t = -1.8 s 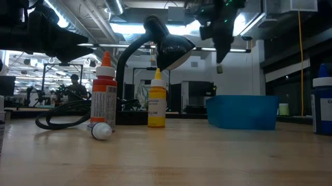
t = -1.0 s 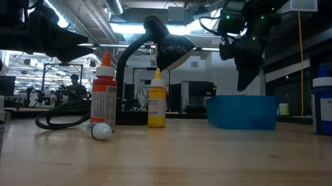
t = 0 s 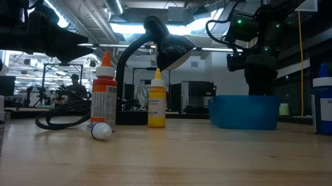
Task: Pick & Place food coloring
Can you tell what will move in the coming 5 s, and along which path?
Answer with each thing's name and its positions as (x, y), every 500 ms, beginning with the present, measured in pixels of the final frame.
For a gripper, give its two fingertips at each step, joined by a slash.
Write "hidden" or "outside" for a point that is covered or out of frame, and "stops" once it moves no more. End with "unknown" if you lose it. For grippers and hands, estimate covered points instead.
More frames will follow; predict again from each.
robot's right gripper: (248, 103)/(248, 104) (249, 103)/(249, 105) (242, 78)/(243, 81) (254, 41)/(247, 50) (296, 22)/(278, 37) outside/(311, 67) outside/(317, 93) outside/(326, 108) outside/(329, 108) outside outside

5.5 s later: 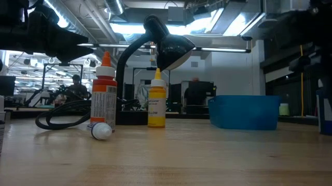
small white-capped dropper bottle: hidden (298, 57) (257, 34) (245, 47) (240, 71) (242, 85) hidden hidden hidden hidden hidden
robot's right gripper: outside (296, 44)/(292, 47) (254, 28)/(254, 30) (241, 41)/(242, 42) (239, 68)/(240, 68) (243, 87)/(244, 87) (246, 100)/(248, 100) (249, 106)/(250, 106) (245, 103)/(247, 104) (244, 85)/(247, 87) (254, 61)/(253, 69)

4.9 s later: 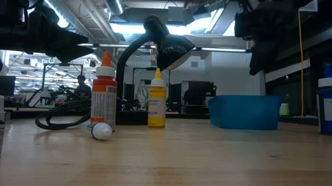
small dark dropper bottle: hidden hidden hidden hidden hidden hidden hidden hidden hidden (264, 31) (250, 40)
robot's right gripper: (250, 64)/(250, 71) (289, 36)/(278, 55) outside/(327, 26) outside outside outside outside outside outside (291, 26)/(289, 29) (245, 32)/(244, 33)

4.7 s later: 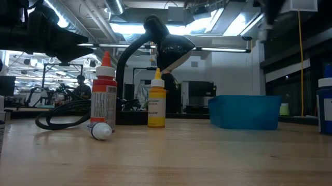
small dark dropper bottle: (264, 31) (243, 48) (238, 72) (243, 92) hidden hidden hidden hidden hidden hidden hidden
robot's right gripper: (264, 21)/(263, 23) (242, 41)/(242, 42) (237, 68)/(237, 69) (240, 90)/(241, 90) (246, 104)/(246, 104) (247, 105)/(247, 105) (244, 102)/(245, 102) (237, 87)/(241, 89) (229, 56)/(234, 63) (231, 15)/(234, 34) outside

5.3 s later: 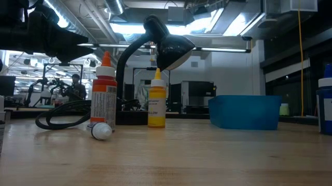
small purple bottle with white cap: (99, 130) (99, 130) (99, 130) (99, 130) (99, 130) (99, 130) (99, 130) (99, 130) (99, 130) (99, 130) (132, 109)
robot's right gripper: outside outside outside/(129, 12) (82, 31)/(121, 58) (80, 63)/(118, 77) (101, 94)/(135, 102) (78, 119)/(118, 124) (78, 124)/(117, 129) (85, 125)/(116, 129) (96, 128)/(108, 129) (133, 105)/(141, 107)

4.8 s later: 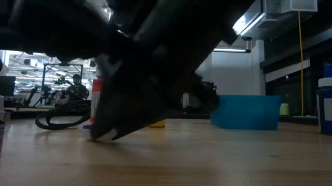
small purple bottle with white cap: (99, 131) (182, 76) (204, 57) (226, 38) (235, 54) (250, 80) hidden hidden hidden hidden hidden
robot's right gripper: (101, 128)/(113, 129) (185, 66)/(191, 68) (245, 22)/(249, 24) (233, 25)/(237, 27) (234, 49)/(239, 50) (248, 75)/(252, 75) (239, 94)/(244, 94) (240, 100)/(245, 101) (240, 106)/(245, 107) (237, 106)/(246, 107) (235, 106)/(243, 108)

